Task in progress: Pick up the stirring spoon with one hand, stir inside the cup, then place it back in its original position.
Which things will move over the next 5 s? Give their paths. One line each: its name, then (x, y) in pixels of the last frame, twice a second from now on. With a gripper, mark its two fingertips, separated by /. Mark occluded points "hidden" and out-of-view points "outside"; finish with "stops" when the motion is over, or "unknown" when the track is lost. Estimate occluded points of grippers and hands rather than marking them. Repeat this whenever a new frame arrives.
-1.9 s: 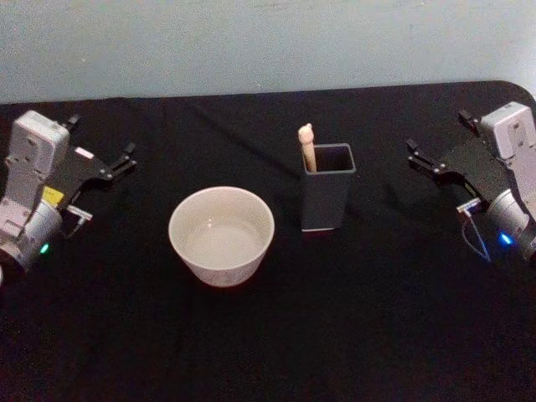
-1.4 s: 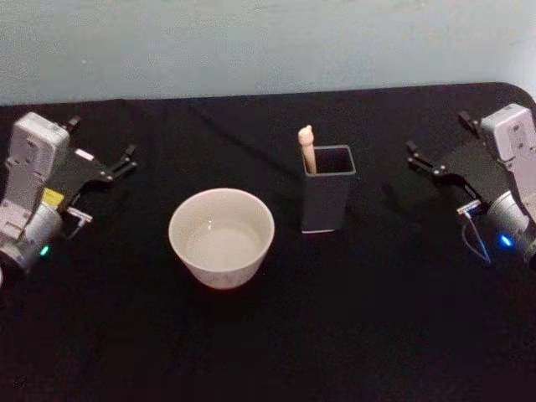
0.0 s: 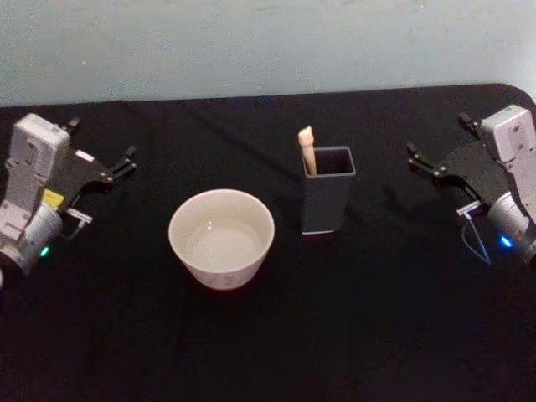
robot's right gripper: (412, 141)/(461, 113) (409, 139)/(458, 111) (381, 132)/(428, 103) (335, 158)/(375, 125) (306, 162)/(344, 129) (294, 147)/(331, 116) (288, 146)/(325, 114) (285, 145)/(321, 113) (286, 143)/(319, 113) (294, 136)/(311, 120) (300, 132)/(308, 125)

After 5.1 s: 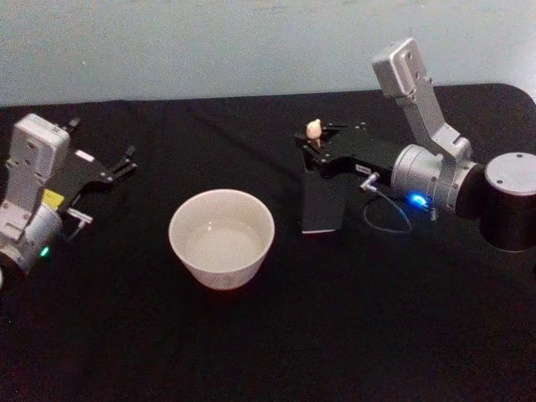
metal spoon with cream bear handle: (317, 172) (320, 143) (322, 114) (312, 106) (284, 126) (259, 147) (242, 168) (225, 189) (214, 202) (222, 199) (234, 199)
robot's right gripper: (299, 131)/(307, 124) (302, 117)/(311, 109) (311, 72)/(321, 64) (304, 48)/(314, 38) (262, 78)/(271, 68) (233, 104)/(242, 93) (209, 136)/(217, 124) (196, 159)/(203, 147) (189, 165)/(196, 154) (198, 162)/(205, 151) (212, 164)/(219, 154)

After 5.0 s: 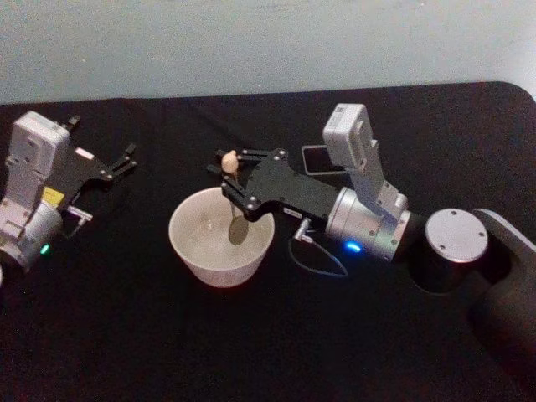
metal spoon with cream bear handle: (234, 199) (236, 214) (224, 225) (214, 217) (222, 198) (237, 201) (238, 219) (229, 227) (211, 220) (216, 207) (231, 192)
robot's right gripper: (212, 164)/(219, 154) (214, 178)/(222, 167) (199, 197)/(206, 185) (189, 186)/(196, 175) (199, 166)/(206, 155) (220, 164)/(228, 154) (223, 186)/(230, 175) (207, 194)/(214, 183) (188, 184)/(195, 173) (191, 171)/(199, 160) (211, 157)/(219, 147)

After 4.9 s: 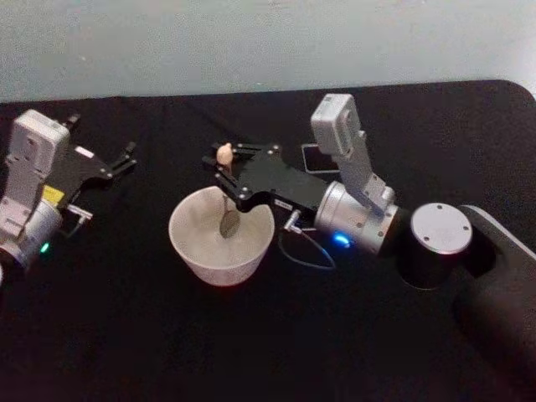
metal spoon with cream bear handle: (227, 192) (242, 197) (239, 213) (225, 220) (225, 207) (226, 199) (231, 189) (244, 149) (284, 106) (324, 99) (328, 115)
robot's right gripper: (206, 158)/(214, 148) (224, 159)/(231, 150) (218, 179)/(226, 169) (199, 189)/(206, 178) (192, 173)/(200, 163) (205, 162)/(213, 153) (207, 153)/(215, 143) (220, 105)/(229, 94) (269, 49)/(280, 39) (308, 47)/(319, 37) (313, 67)/(323, 59)

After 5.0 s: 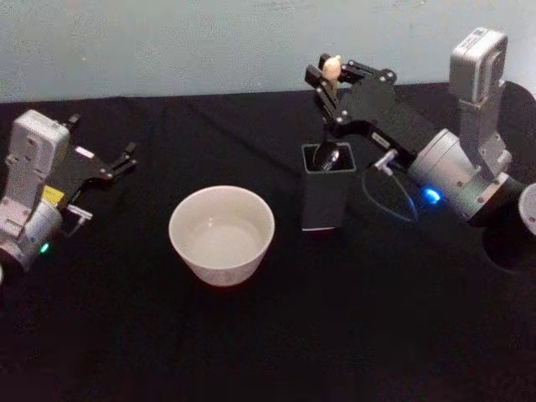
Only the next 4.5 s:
metal spoon with cream bear handle: (328, 115) (327, 135) (328, 157) (327, 167) (324, 173) (317, 173) (313, 174) stops
robot's right gripper: (313, 67)/(323, 59) (312, 88)/(323, 80) (316, 112)/(326, 105) (316, 123)/(326, 117) (313, 132)/(323, 125) (308, 134)/(327, 121) (298, 141)/(337, 115) (302, 122)/(349, 93) (380, 100)/(434, 81) (377, 140)/(427, 122)

